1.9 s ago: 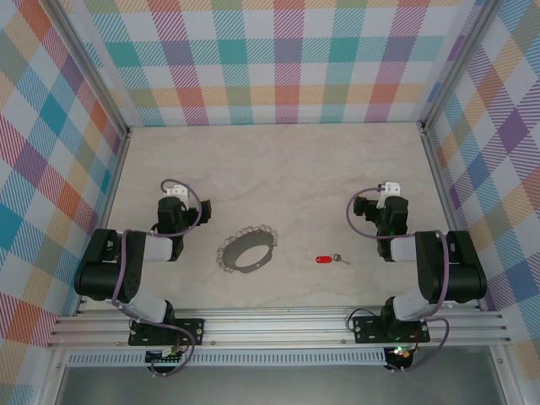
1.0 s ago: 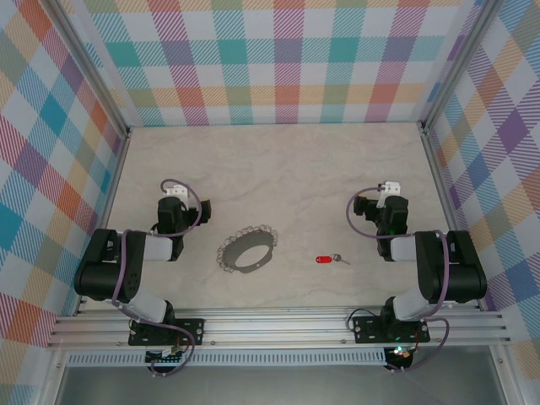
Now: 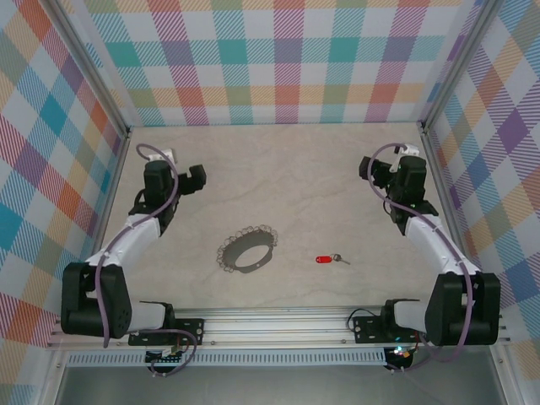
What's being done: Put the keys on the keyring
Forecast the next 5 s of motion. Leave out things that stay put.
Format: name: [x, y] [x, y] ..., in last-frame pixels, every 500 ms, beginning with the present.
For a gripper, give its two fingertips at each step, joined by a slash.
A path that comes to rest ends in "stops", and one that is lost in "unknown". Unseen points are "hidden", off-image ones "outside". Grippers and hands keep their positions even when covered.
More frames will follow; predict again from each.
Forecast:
robot's left gripper: [169, 175]/[197, 169] [204, 202]/[228, 196] [224, 239]/[247, 233] [238, 240]/[260, 233] [241, 234]/[263, 228] [242, 229]/[263, 223] stops
robot's right gripper: [368, 160]/[396, 168] [323, 214]/[341, 220] [295, 243]/[306, 247] [279, 238]/[285, 240] [273, 233]/[275, 234] [274, 231]/[282, 233] [270, 243]/[283, 246] [268, 248]/[277, 250] [264, 238]/[270, 239] [268, 235]/[278, 236] [265, 234]/[274, 235]

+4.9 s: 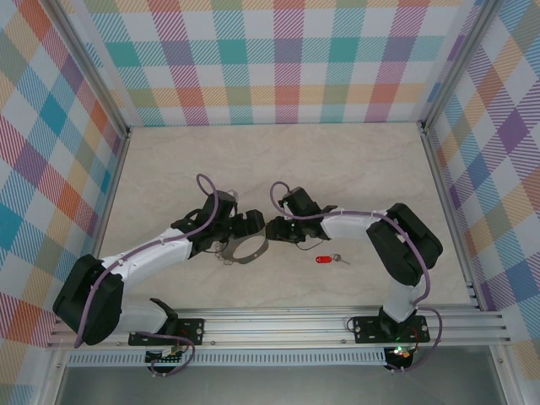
robot's left gripper: [238, 228]/[260, 221] [238, 228]/[260, 221] [238, 228]/[260, 221] [233, 227]/[257, 220] [228, 220]/[253, 214] stops
robot's right gripper: [267, 235]/[277, 236] [261, 232]/[269, 234] [267, 231]/[275, 233] [264, 236]/[272, 237] [258, 231]/[266, 232] [271, 225]/[279, 227] [269, 238]/[275, 238] [268, 235]/[274, 235] [268, 234]/[270, 234] stops

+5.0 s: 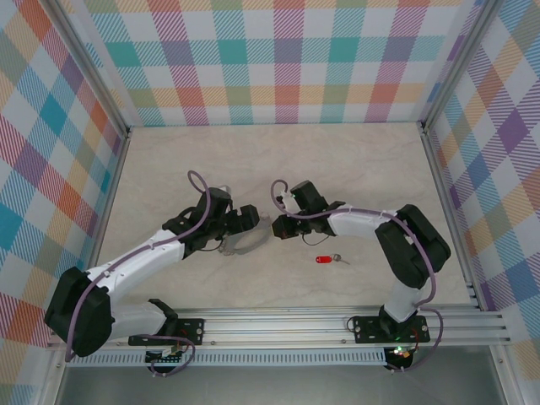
metal keyring plate with small rings: [247, 234] [255, 227] [262, 198] [262, 199] [262, 200] [262, 201] [264, 201] [265, 196] [266, 202] [267, 208] [254, 215]
robot's left gripper: [228, 222]/[253, 215] [234, 217]/[251, 213] [256, 180]/[268, 179] [268, 172]/[274, 174] [269, 176]/[275, 177] [271, 177]/[277, 178] [272, 174]/[278, 176] [275, 173]/[278, 174] [276, 174]/[276, 174] [251, 175]/[266, 175] [236, 178]/[254, 177]
robot's right gripper: [272, 231]/[273, 231] [277, 217]/[277, 217] [280, 186]/[280, 186] [279, 186]/[279, 186] [278, 184]/[278, 184] [278, 182]/[278, 182] [278, 182]/[278, 182] [279, 180]/[279, 180] [281, 179]/[281, 179] [280, 189]/[281, 189] [265, 198]/[265, 198]

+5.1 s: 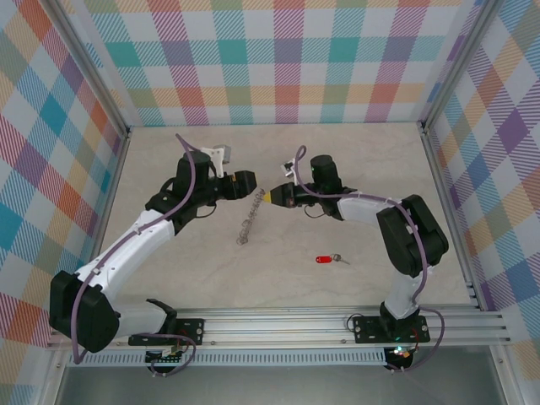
metal keyring plate with small rings: [251, 217] [247, 235] [250, 238] [251, 239] [250, 239] [249, 239] [249, 239] [248, 239] [247, 239] [244, 242] [242, 243]
robot's left gripper: [236, 179]/[254, 178] [240, 183]/[257, 180] [243, 183]/[260, 179] [244, 183]/[260, 180] [244, 183]/[260, 180] [244, 183]/[260, 180] [244, 185]/[260, 181] stops
robot's right gripper: [265, 198]/[265, 198] [276, 228]/[277, 228] [278, 230]/[284, 231] [280, 229]/[287, 231] [273, 228]/[280, 230] [271, 233]/[277, 234] [272, 235]/[279, 235] [270, 228]/[279, 228] [269, 230]/[277, 230] [269, 235]/[275, 235] [268, 242]/[274, 242]

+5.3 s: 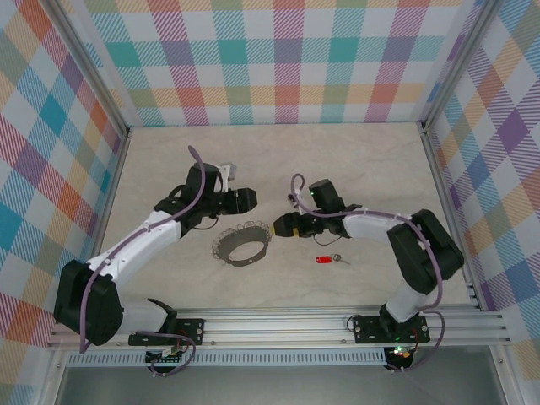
robot's left gripper: [239, 200]/[256, 199] [251, 232]/[262, 235] [259, 240]/[268, 244] [266, 234]/[273, 237] [267, 235]/[273, 238] [266, 237]/[272, 239] [266, 238]/[271, 240] [265, 238]/[270, 240] [262, 238]/[269, 240] [262, 239]/[268, 241] [261, 240]/[266, 242]
robot's right gripper: [272, 231]/[283, 232] [289, 218]/[312, 221] [312, 227]/[336, 236] [308, 238]/[331, 246] stops

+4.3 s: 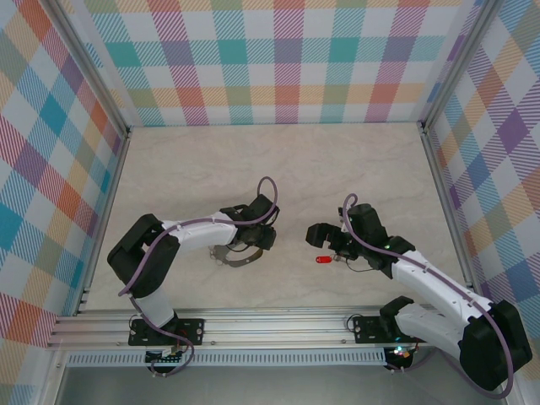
metal keyring plate with small rings: [239, 244] [239, 244] [239, 244] [258, 224] [278, 205] [282, 199] [287, 190] [293, 186] [293, 188] [292, 190] [289, 195]
robot's left gripper: [263, 237]/[269, 239] [261, 240]/[266, 243] [262, 241]/[264, 241] [264, 236]/[264, 236] [272, 198]/[272, 198] [276, 173]/[276, 173] [281, 166]/[281, 166] [285, 168]/[285, 168] stops
robot's right gripper: [308, 236]/[330, 244] [307, 235]/[330, 243] [307, 235]/[330, 243] [308, 231]/[332, 240] [306, 193]/[325, 200] [300, 172]/[310, 176] [296, 166]/[300, 167] [291, 167]/[292, 166] stops

